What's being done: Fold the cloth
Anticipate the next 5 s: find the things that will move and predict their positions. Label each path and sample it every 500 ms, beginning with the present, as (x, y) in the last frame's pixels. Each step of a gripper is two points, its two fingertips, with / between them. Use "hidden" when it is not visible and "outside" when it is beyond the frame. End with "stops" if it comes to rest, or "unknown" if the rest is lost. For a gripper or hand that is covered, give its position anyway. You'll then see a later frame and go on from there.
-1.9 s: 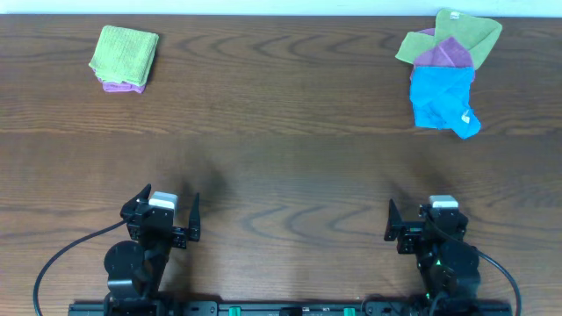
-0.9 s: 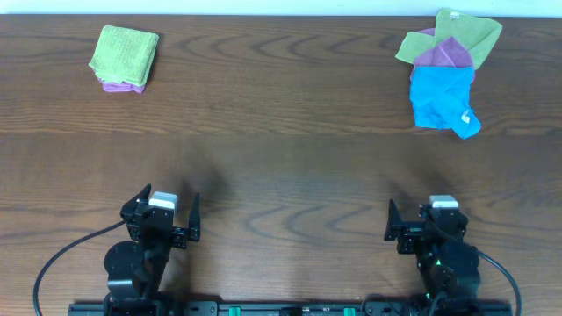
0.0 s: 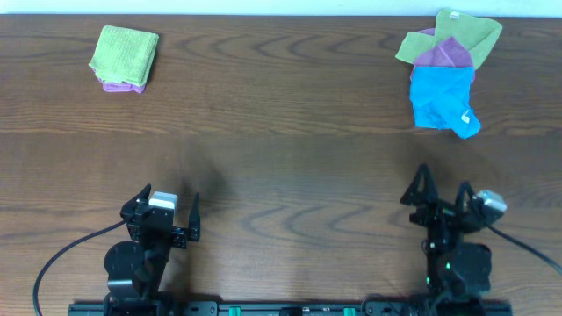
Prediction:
blue cloth: (443, 100) (443, 100) (443, 100) (442, 100) (441, 99) (420, 99) (369, 100) (317, 99) (334, 76) (337, 96) (295, 154)
robot's right gripper: (424, 163)/(461, 179) (447, 109)/(486, 133) (465, 105)/(501, 129) (457, 111)/(490, 133) (453, 107)/(480, 125) (463, 106)/(463, 106) (419, 52)/(419, 52) (322, 57)/(322, 57) (375, 27)/(375, 27) (294, 55)/(294, 55) (332, 81)/(377, 70)

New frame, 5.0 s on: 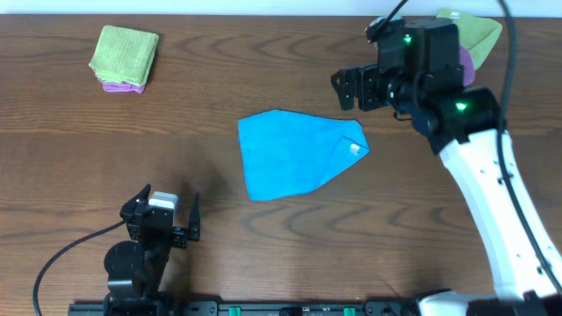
blue cloth: (295, 154) (295, 154) (295, 154) (295, 154) (299, 150) (310, 140) (340, 126) (326, 129) (245, 151) (279, 112) (316, 81)
robot's right gripper: (332, 81)/(377, 70) (320, 135)/(345, 128) (332, 146)/(354, 139) (345, 147)/(345, 147) (341, 161)/(341, 161) (331, 100)/(331, 100) (374, 68)/(374, 68) (310, 71)/(310, 71) (235, 146)/(235, 146) (310, 38)/(310, 38) outside

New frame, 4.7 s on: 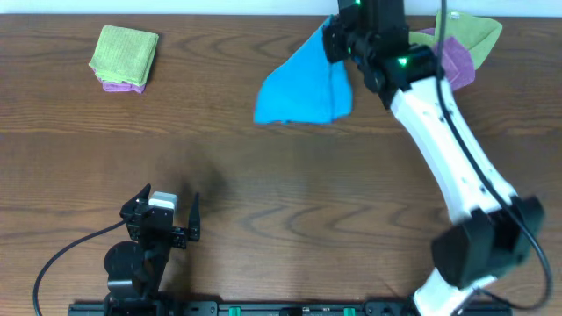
blue cloth: (306, 83) (323, 79) (339, 75) (304, 118) (270, 162) (270, 162) (270, 162) (270, 162) (270, 162) (351, 68) (285, 105)
robot's right gripper: (332, 18)/(332, 18) outside (320, 76)/(320, 76) (238, 163)/(238, 163) (285, 129)/(308, 114) (280, 147)/(299, 134) (293, 123)/(314, 114) (287, 126)/(304, 119) (296, 122)/(296, 122) (367, 15)/(367, 15) (225, 155)/(246, 122)

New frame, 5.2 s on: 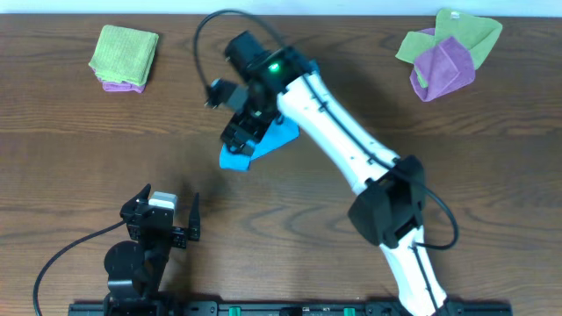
blue cloth: (263, 118) (263, 118) (263, 118) (263, 118) (267, 120) (272, 123) stops
robot's right gripper: (233, 149)/(254, 117) (275, 122)/(284, 116) (280, 127)/(289, 121) (291, 127)/(291, 127) (302, 146)/(302, 146) (314, 162)/(314, 162) (310, 72)/(310, 72) (282, 99)/(295, 95) (295, 83)/(310, 81) (297, 89)/(310, 88) (299, 87)/(299, 87)

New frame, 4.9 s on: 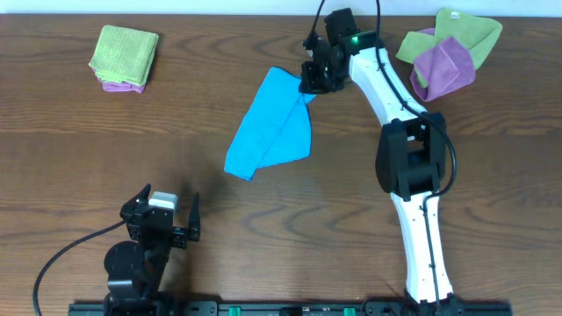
blue cloth: (273, 124) (271, 120) (257, 125) stops
robot's left gripper: (151, 186)/(196, 195) (151, 186)/(196, 195) (151, 186)/(196, 195) (151, 186)/(196, 195) (151, 186)/(196, 195) (168, 182)/(210, 196) (212, 188)/(239, 218) (212, 191)/(232, 208) (203, 178)/(225, 180) (199, 141)/(234, 141) (191, 145)/(221, 149)
robot's right gripper: (300, 88)/(300, 88) (270, 68)/(270, 68) (190, 140)/(195, 135) (245, 115)/(245, 115) (315, 70)/(315, 70) (365, 107)/(365, 107) (375, 198)/(380, 194) (349, 219)/(388, 181) (341, 199)/(381, 159) (345, 185)/(389, 146) (355, 166)/(404, 131)

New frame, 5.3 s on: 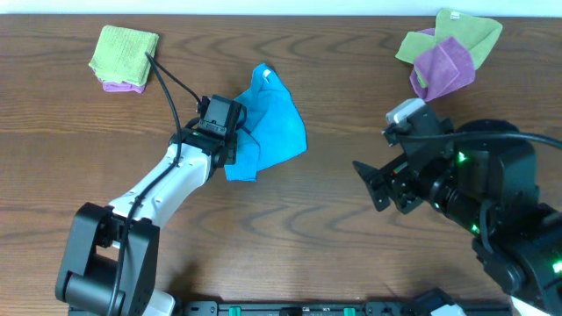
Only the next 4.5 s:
blue cloth: (255, 126) (256, 126) (256, 126) (257, 126) (252, 120) (245, 121) (238, 122) stops
robot's left gripper: (191, 140)/(222, 144) (193, 141)/(223, 146) (184, 132)/(209, 136) (200, 135)/(202, 135) (179, 121)/(180, 121) (161, 122)/(162, 122) (162, 126)/(162, 126) (162, 127)/(163, 127) (166, 132)/(166, 132) (166, 133)/(167, 133)
robot's right gripper: (354, 163)/(403, 129) (351, 160)/(400, 126) (349, 159)/(398, 125) (346, 153)/(394, 120) (365, 128)/(365, 128) (315, 120)/(315, 120) (283, 127)/(283, 127) (277, 138)/(277, 138) (281, 134)/(281, 134) (285, 132)/(285, 132)

